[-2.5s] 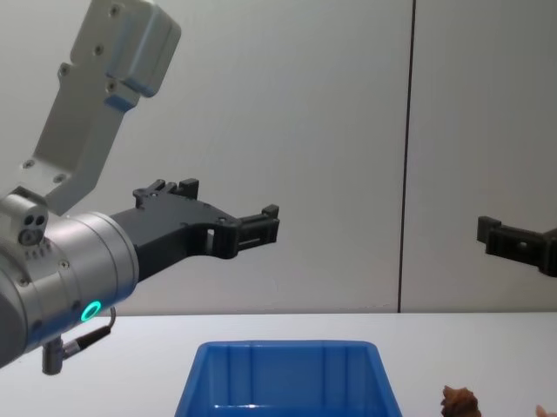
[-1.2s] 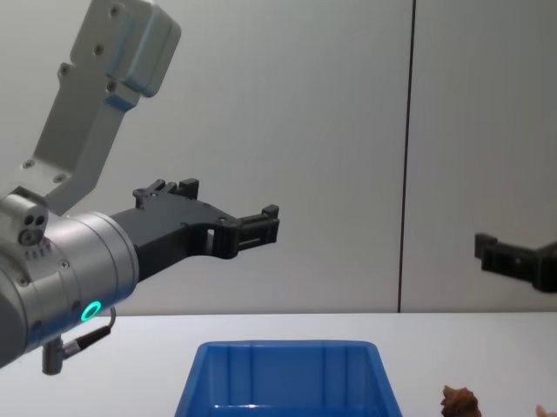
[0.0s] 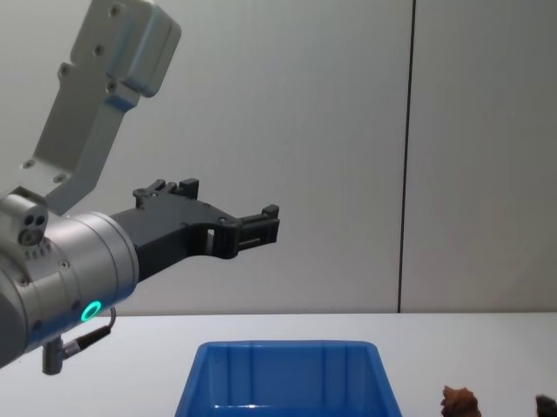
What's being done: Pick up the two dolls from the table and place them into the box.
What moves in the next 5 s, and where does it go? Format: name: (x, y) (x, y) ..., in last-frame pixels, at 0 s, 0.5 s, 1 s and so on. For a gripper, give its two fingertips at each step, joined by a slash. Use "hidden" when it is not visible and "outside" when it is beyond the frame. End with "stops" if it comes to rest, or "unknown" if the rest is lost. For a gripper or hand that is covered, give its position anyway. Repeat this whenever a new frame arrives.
pink toy pig: (547, 413) (547, 413) (547, 413) (543, 378) hidden hidden hidden hidden hidden hidden hidden
right gripper: (545, 405)/(555, 378) outside outside (549, 387)/(555, 375) (497, 379)/(516, 364) (411, 368)/(447, 345) (324, 356)/(377, 326) (276, 373)/(350, 331) (324, 375)/(402, 340) (409, 374)/(497, 345) (473, 410)/(547, 386)

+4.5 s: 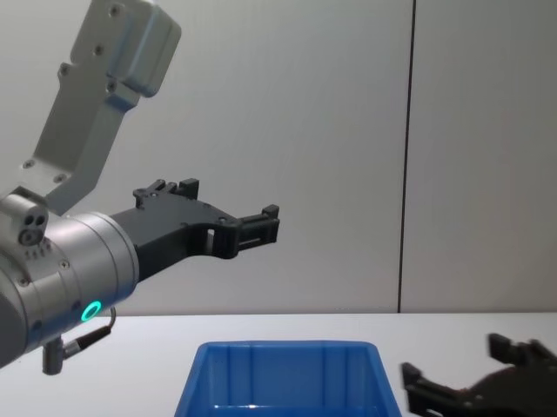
brown toy lion: (461, 407) (461, 407) (461, 407) (461, 407) (438, 377) (408, 340) (378, 303) (301, 387) (287, 410) (292, 410) (295, 410)
left gripper: (191, 186)/(272, 213) (191, 186)/(272, 213) (191, 186)/(272, 213) (191, 186)/(272, 213) (191, 186)/(272, 213) (191, 186)/(272, 213) (191, 186)/(272, 213) (191, 186)/(272, 213) (189, 187)/(270, 214) (188, 189)/(269, 215) (178, 196)/(259, 222)
right gripper: (409, 374)/(497, 345) (473, 410)/(547, 386) outside outside outside outside (365, 325)/(397, 314) (311, 343)/(367, 325) (340, 343)/(412, 325) (393, 337)/(477, 321) (439, 333)/(533, 318)

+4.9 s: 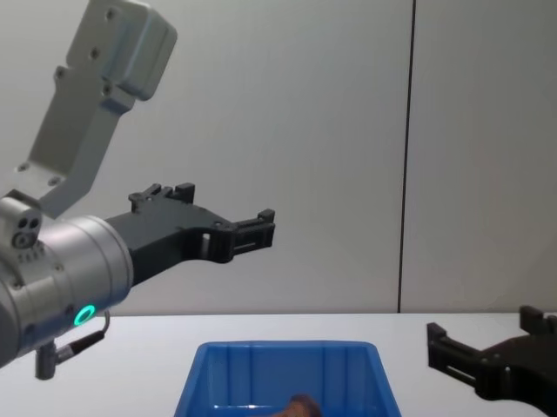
round blue toy: hidden hidden hidden hidden hidden hidden hidden hidden (106, 415) (123, 375) (168, 291)
left gripper: (186, 190)/(267, 216) (144, 218)/(226, 242) (95, 277)/(178, 298) (61, 336)/(142, 356) (50, 372)/(129, 391) (56, 394)/(133, 409) (64, 414)/(139, 415) (84, 415)/(134, 415) (94, 415)/(111, 415) (111, 353)/(131, 358) (153, 269)/(172, 274)
right gripper: (435, 333)/(529, 317) (454, 334)/(549, 320) (460, 334)/(555, 321) stops

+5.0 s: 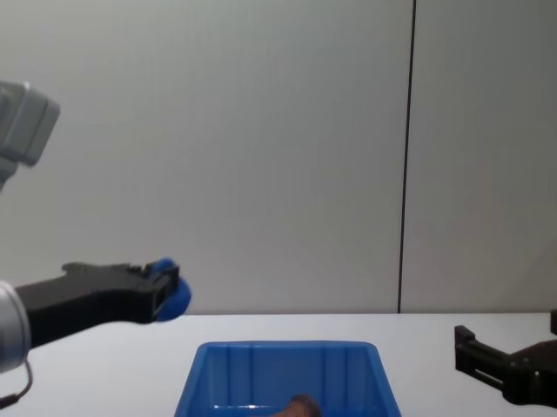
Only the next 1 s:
left gripper: (153, 269)/(172, 274) (195, 258)/(230, 269) (236, 246)/(287, 264)

